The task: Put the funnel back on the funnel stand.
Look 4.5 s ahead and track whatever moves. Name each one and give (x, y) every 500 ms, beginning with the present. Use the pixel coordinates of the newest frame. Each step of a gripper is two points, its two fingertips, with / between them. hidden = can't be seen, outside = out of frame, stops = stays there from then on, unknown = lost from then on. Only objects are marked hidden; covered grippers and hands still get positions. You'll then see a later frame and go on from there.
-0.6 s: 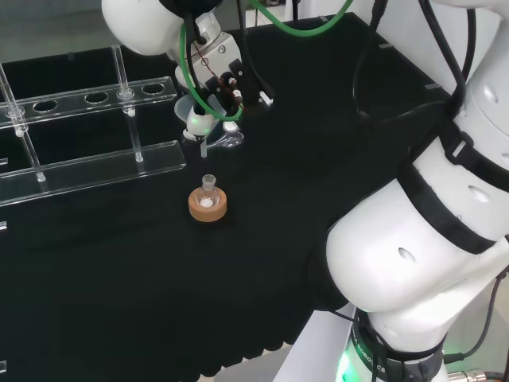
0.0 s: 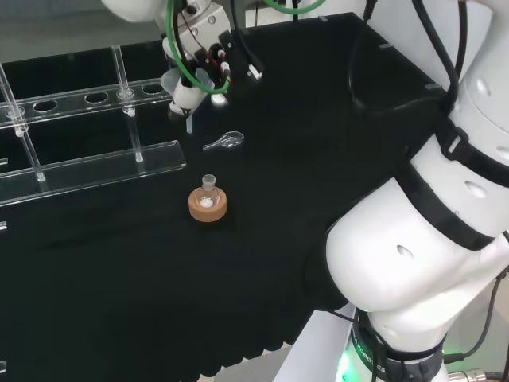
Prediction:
translucent plastic funnel: (186, 93) (179, 72) (170, 52) (154, 39) (146, 46) (150, 55) (150, 65) (153, 74) (153, 80) (150, 81)
robot gripper: (177, 114)/(181, 90) (169, 93)/(173, 70) (160, 73)/(164, 50) (145, 58)/(149, 36) (136, 64)/(141, 42) (141, 72)/(145, 51) (141, 81)/(145, 60) (143, 87)/(144, 62) (141, 91)/(138, 54) (145, 91)/(140, 45)

